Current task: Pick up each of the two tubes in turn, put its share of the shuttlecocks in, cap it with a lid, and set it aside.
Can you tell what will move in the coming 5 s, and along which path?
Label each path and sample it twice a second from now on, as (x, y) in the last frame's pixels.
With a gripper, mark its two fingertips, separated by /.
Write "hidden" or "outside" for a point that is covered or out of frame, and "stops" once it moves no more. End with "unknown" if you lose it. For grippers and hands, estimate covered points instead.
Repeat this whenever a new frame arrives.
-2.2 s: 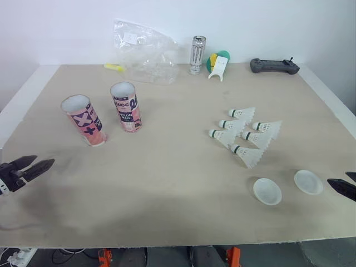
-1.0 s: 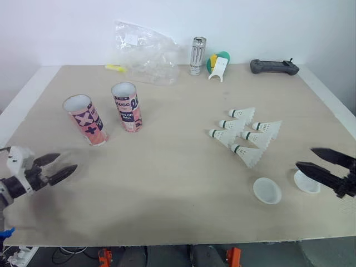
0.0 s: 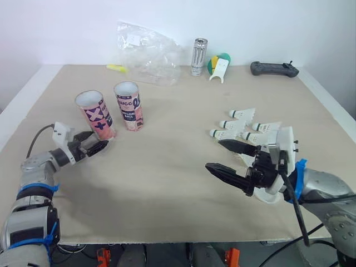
pink shuttlecock tube: (96, 116) (101, 114) (108, 112) (103, 128) (108, 147) (118, 157) (128, 164) stops
white shuttlecock: (248, 155) (248, 155) (248, 155) (248, 155) (248, 155) (249, 155) (250, 156) (226, 153) (202, 150) (175, 148) (164, 144)
white shuttlecock: (224, 137) (224, 137) (224, 137) (224, 137) (224, 137) (225, 138) (227, 139) (222, 141) (217, 144) hidden (193, 140)
white plastic lid: (268, 191) (268, 191) (268, 191) (268, 191) (268, 191) (269, 192) (270, 193) (272, 194) stops
left gripper: (95, 131)/(109, 141) (100, 122)/(115, 131) (108, 118)/(125, 127) (106, 133)/(120, 143) (106, 153)/(113, 169) (112, 162)/(116, 180) (120, 167)/(121, 186) stops
right gripper: (217, 141)/(205, 165) (213, 146)/(200, 170) (212, 149)/(199, 175) (227, 150)/(212, 170) (246, 162)/(229, 179) (254, 164)/(235, 178) (259, 164)/(240, 173) (236, 162)/(223, 168) (212, 160)/(206, 164) (183, 149)/(180, 154) (175, 143)/(171, 150)

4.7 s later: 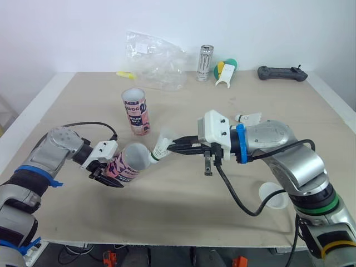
pink shuttlecock tube: (127, 164) (127, 164) (128, 165) (128, 165) (127, 165) (130, 166) (134, 167) stops
white shuttlecock: (164, 147) (164, 141) (147, 154) (136, 161) (131, 163) hidden hidden hidden hidden hidden hidden
white shuttlecock: hidden (193, 140) hidden (194, 142) (193, 141) (199, 138) (209, 136) (215, 137) (209, 133) (171, 143) (159, 148)
white plastic lid: (274, 195) (273, 195) (269, 194) (267, 193) (265, 192) (266, 194) (268, 195) stops
left gripper: (121, 168)/(124, 186) (121, 168)/(123, 187) (122, 169)/(124, 188) (122, 169)/(124, 188) (121, 170)/(124, 189) (124, 171)/(126, 191) (126, 173)/(128, 193) stops
right gripper: (171, 142)/(167, 149) (178, 144)/(174, 150) (161, 147)/(163, 165) (171, 143)/(170, 164) (185, 146)/(177, 163) (195, 149)/(186, 159) (207, 146)/(201, 150) (216, 138)/(211, 144) (211, 135)/(207, 141) (181, 147)/(177, 154) (170, 151)/(167, 157)

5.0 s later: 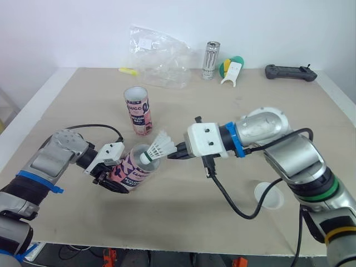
pink shuttlecock tube: (135, 167) (134, 167) (134, 169) (136, 170) (135, 170) (134, 171) (135, 170) (135, 170) (135, 169) (137, 168) (144, 169)
white shuttlecock: (159, 148) (141, 162) (141, 164) (143, 164) (142, 165) (141, 165) (141, 165) (141, 164) (141, 164) hidden hidden
white shuttlecock: hidden (271, 149) (270, 148) (271, 148) (270, 148) (260, 148) (222, 150) (185, 151) (153, 154) (147, 158) hidden
left gripper: (127, 173)/(130, 192) (127, 173)/(130, 192) (127, 175)/(130, 195) (129, 176)/(132, 195) (128, 176)/(131, 196) (128, 177)/(131, 196) (128, 176)/(131, 196) (128, 176)/(131, 195) (129, 175)/(132, 195) (130, 175)/(133, 194) (138, 175)/(140, 194)
right gripper: (170, 151)/(167, 157) (186, 121)/(183, 147) (275, 144)/(262, 161) (289, 151)/(274, 163) (279, 152)/(266, 160) (265, 153)/(261, 156) (230, 154)/(227, 157) (195, 154)/(192, 159) (168, 153)/(166, 160) (172, 142)/(173, 157) (168, 148)/(169, 152)

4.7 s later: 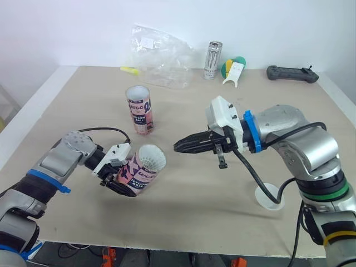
pink shuttlecock tube: (141, 170) (147, 168) (153, 166) (157, 165) (166, 163) (179, 160) (186, 164) (187, 168) (189, 168) stops
white shuttlecock: (150, 160) hidden hidden (165, 155) (171, 152) (180, 150) (187, 153) (189, 159) (191, 159) stops
white plastic lid: (270, 197) (271, 197) (271, 197) (271, 197) (271, 196) (270, 195) (270, 195) (271, 194) (262, 188) (224, 169) (198, 157)
left gripper: (134, 176)/(137, 196) (141, 174)/(144, 193) (147, 172)/(150, 191) (151, 172)/(153, 192) (164, 171)/(167, 192) (181, 169)/(185, 190) (190, 170)/(195, 191) (190, 173)/(193, 194) stops
right gripper: (174, 146)/(174, 150) (164, 151)/(165, 154) (154, 156)/(156, 159) (166, 150)/(167, 153) (208, 153)/(212, 167) (249, 164)/(254, 189) (265, 172)/(267, 193) (266, 176)/(267, 190) (257, 174)/(257, 179) (217, 152)/(217, 157) (189, 140)/(190, 144)

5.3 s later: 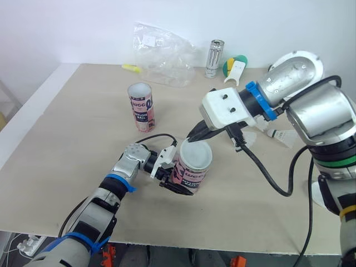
white plastic lid: (196, 154) (198, 148) (197, 153) (198, 159) (198, 159) (196, 158) (195, 159) (196, 160) (193, 159) (191, 159) (190, 159)
left gripper: (191, 174)/(194, 195) (190, 174)/(193, 195) (190, 174)/(193, 196) (191, 174)/(193, 196) (190, 175)/(192, 196) (189, 175)/(191, 196) (189, 176)/(191, 197) (189, 176)/(192, 197) (188, 177)/(190, 199) (176, 173)/(175, 198) (158, 165)/(152, 194)
right gripper: (187, 137)/(188, 141) (188, 132)/(189, 136) (186, 137)/(187, 141) (187, 144)/(189, 148) (185, 139)/(192, 152) (182, 139)/(192, 157) (184, 156)/(187, 162) (195, 133)/(201, 152) (208, 131)/(211, 162) (209, 145)/(207, 177) (202, 156)/(199, 187)

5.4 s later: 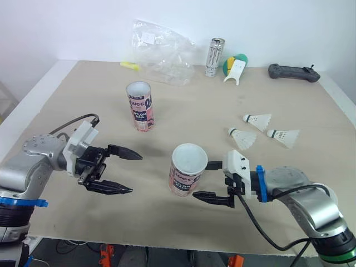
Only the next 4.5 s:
pink shuttlecock tube: (187, 170) (184, 168) (186, 166) (271, 155) (353, 146) (343, 147) (343, 143) (342, 143) (347, 149) (348, 150)
white plastic lid: (190, 159) (185, 156) (187, 151) hidden hidden hidden hidden hidden hidden hidden
left gripper: (143, 159)/(133, 191) (142, 158)/(133, 190) (146, 161)/(138, 193) (180, 141)/(178, 168) (212, 123)/(218, 145) (213, 131)/(218, 154) (208, 134)/(213, 157) (178, 148)/(183, 168) (139, 140)/(152, 149) (135, 124)/(150, 132)
right gripper: (196, 166)/(192, 194) (183, 164)/(177, 192) (182, 165)/(176, 185) (270, 152)/(264, 168) (354, 140)/(347, 152) (345, 140)/(331, 149) (347, 139)/(324, 148) (353, 164)/(325, 165) (273, 155)/(252, 167) (227, 148)/(210, 164)

